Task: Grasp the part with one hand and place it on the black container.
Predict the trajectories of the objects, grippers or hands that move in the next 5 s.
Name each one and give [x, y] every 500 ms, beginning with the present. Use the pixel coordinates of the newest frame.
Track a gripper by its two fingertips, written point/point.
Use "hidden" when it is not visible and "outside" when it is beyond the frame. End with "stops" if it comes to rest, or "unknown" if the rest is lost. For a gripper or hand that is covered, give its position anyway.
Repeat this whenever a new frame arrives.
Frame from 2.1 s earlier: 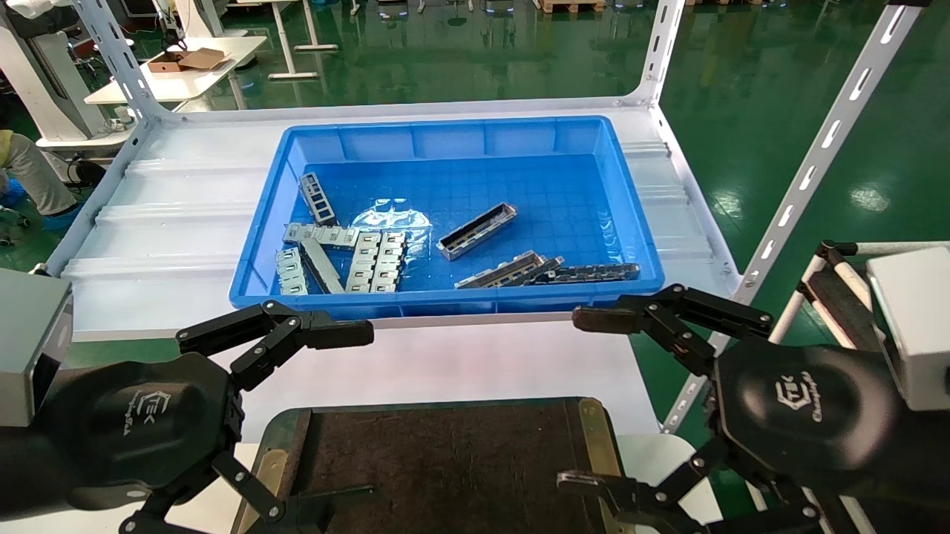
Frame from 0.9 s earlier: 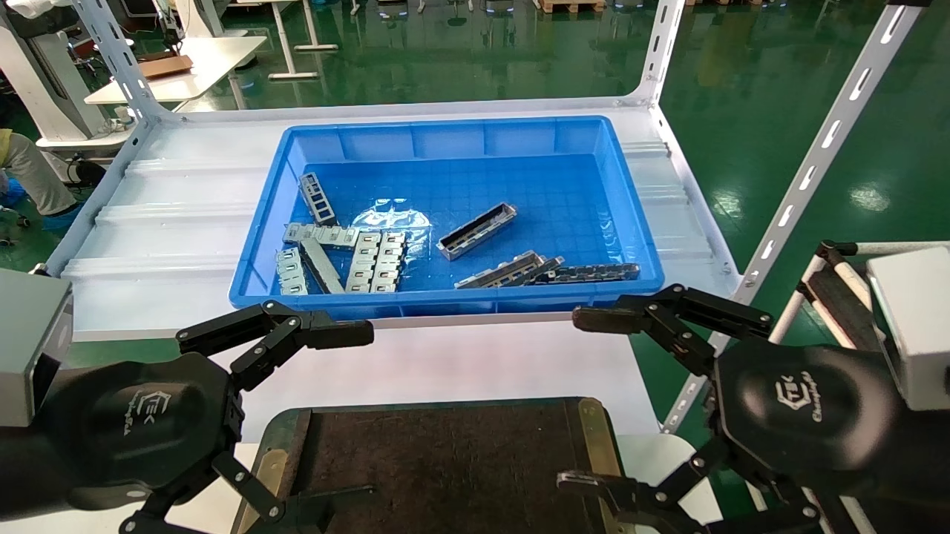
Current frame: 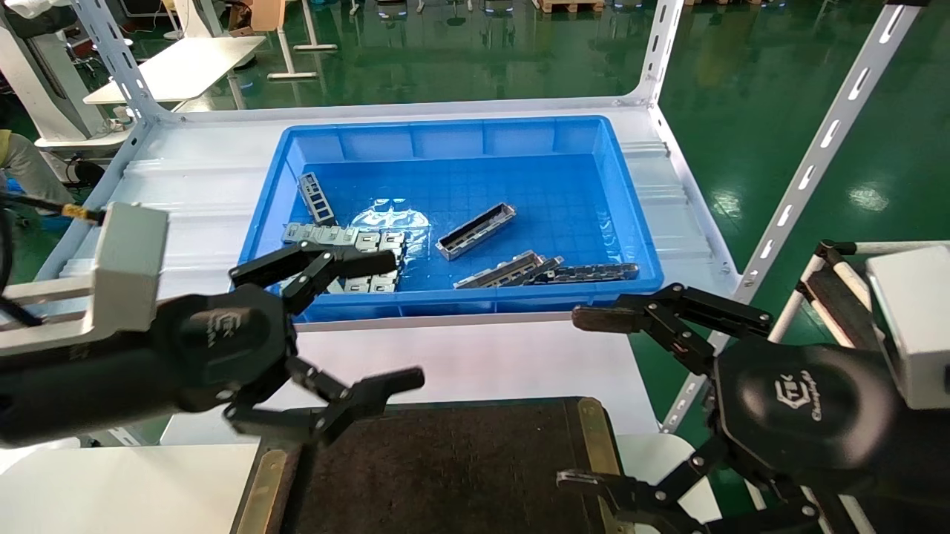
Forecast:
rectangular metal part: [477, 231] [477, 231] [477, 231] [477, 231] [477, 231] [477, 231] [478, 230] [479, 220] [480, 208] [490, 195] [512, 210]
robot's left gripper: [405, 371]/[385, 276] [465, 277]/[435, 210] [484, 241]/[451, 193] [459, 235]/[424, 194] [468, 244]/[433, 205] [472, 251]/[437, 215] [471, 254]/[444, 226] [467, 245]/[455, 233] [469, 236]/[460, 227] [474, 210]/[464, 201] [515, 230]/[507, 217]
robot's right gripper: [572, 480]/[572, 314] [572, 480]/[572, 314] [572, 480]/[572, 314] [572, 480]/[572, 314] [572, 480]/[572, 314] [568, 474]/[569, 317] [553, 447]/[555, 334] [541, 408]/[543, 363] [539, 390]/[540, 380] stops

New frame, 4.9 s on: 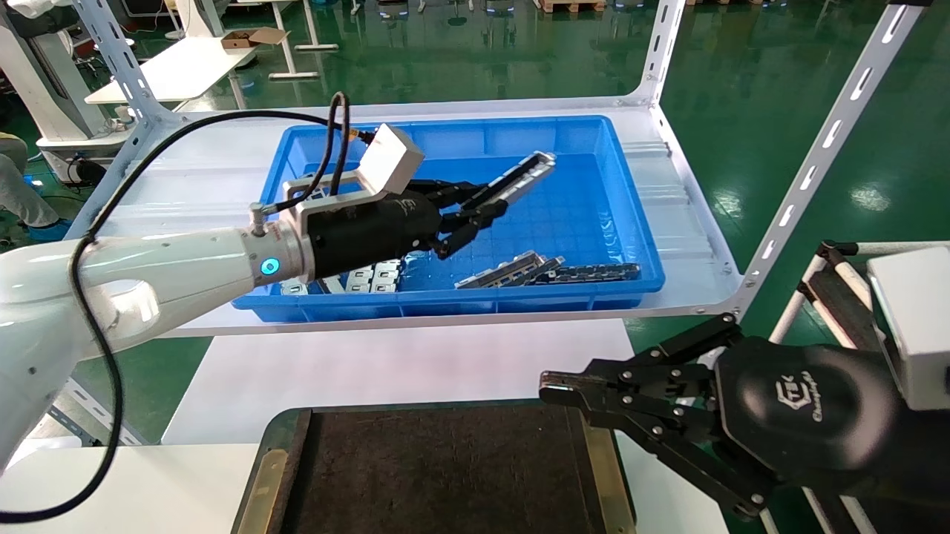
rectangular metal part: [508, 185] [527, 306] [547, 427] [538, 465] [527, 448] [498, 436] [483, 430] [481, 438] [479, 441] stops
robot's left gripper: [503, 219]/[494, 207] [538, 314]/[532, 297] [527, 449]/[522, 430] [526, 500]/[518, 484] [523, 472]/[512, 463] [500, 451]/[487, 448] [486, 446]/[473, 445] [483, 456]/[471, 456] [478, 461]/[466, 462] [480, 457]/[463, 458] [494, 436]/[461, 438]
robot's right gripper: [539, 389]/[540, 381] [539, 389]/[540, 381] [539, 389]/[540, 381] [539, 389]/[540, 381] [539, 389]/[540, 381] [539, 389]/[540, 381] [539, 389]/[540, 381] [539, 389]/[540, 381] [539, 389]/[540, 381] [540, 399]/[541, 371] [547, 434]/[550, 343]

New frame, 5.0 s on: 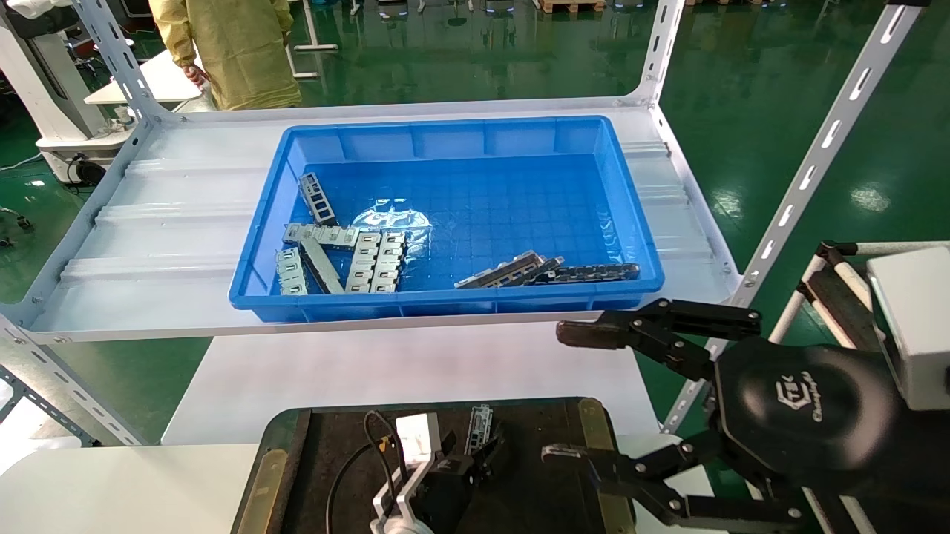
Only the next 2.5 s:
robot's left gripper: [494, 436]/[461, 438] [513, 430]/[468, 424] [515, 469]/[468, 446] outside/[473, 486] outside/[462, 531] outside
robot's right gripper: [547, 434]/[550, 343] [564, 468]/[566, 321] [571, 480]/[572, 314] stops

